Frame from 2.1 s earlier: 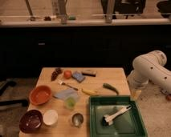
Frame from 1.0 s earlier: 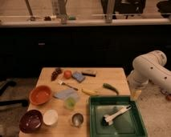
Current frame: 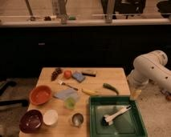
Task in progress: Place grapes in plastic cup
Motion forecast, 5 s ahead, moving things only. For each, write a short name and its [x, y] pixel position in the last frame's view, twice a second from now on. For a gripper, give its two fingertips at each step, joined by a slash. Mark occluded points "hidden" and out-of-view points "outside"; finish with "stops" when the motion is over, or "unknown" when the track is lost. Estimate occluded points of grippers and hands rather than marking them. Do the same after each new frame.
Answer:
robot's right gripper: [131, 100]/[126, 80] [123, 88]/[118, 71] [114, 83]/[109, 67] [108, 84]/[102, 68] [108, 84]/[102, 68] [106, 84]/[100, 68] [97, 81]/[91, 66] [90, 81]/[84, 66] [82, 82]/[75, 68] [79, 82]/[72, 68] [80, 82]/[72, 68]

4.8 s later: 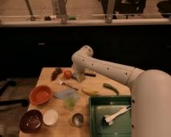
robot's right gripper: [79, 82]/[72, 68] [83, 81]/[77, 66] [84, 74]/[79, 60] [77, 72]/[71, 59] [70, 73]/[63, 61] [66, 74]/[58, 63] [64, 76]/[55, 65] [63, 78]/[54, 66] [62, 79]/[53, 68] stops

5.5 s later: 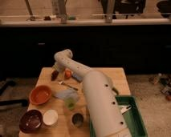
dark red grapes: [56, 74] [56, 74] [56, 74] [56, 74] [55, 74] [55, 74] [55, 74] [53, 74] [50, 73] [51, 73] [53, 73]
robot's right gripper: [61, 79]/[52, 69] [58, 79]/[48, 69] [58, 79]/[48, 69] [58, 80]/[48, 70] [56, 78]/[51, 73] [54, 76]/[53, 75] [54, 76]/[53, 75] [50, 74]/[50, 74] [47, 73]/[47, 72] [45, 71]/[44, 70] [44, 70]/[43, 69]

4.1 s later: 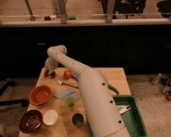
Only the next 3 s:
dark red grapes: [49, 73] [52, 73] [54, 73] [56, 74] [55, 75] [54, 77] [53, 79]
robot's right gripper: [47, 72]/[46, 72] [45, 70]/[44, 70] [45, 70]/[44, 69] [53, 72]/[52, 71] [54, 73]/[54, 72] [54, 73]/[53, 72] [51, 76]/[50, 76]

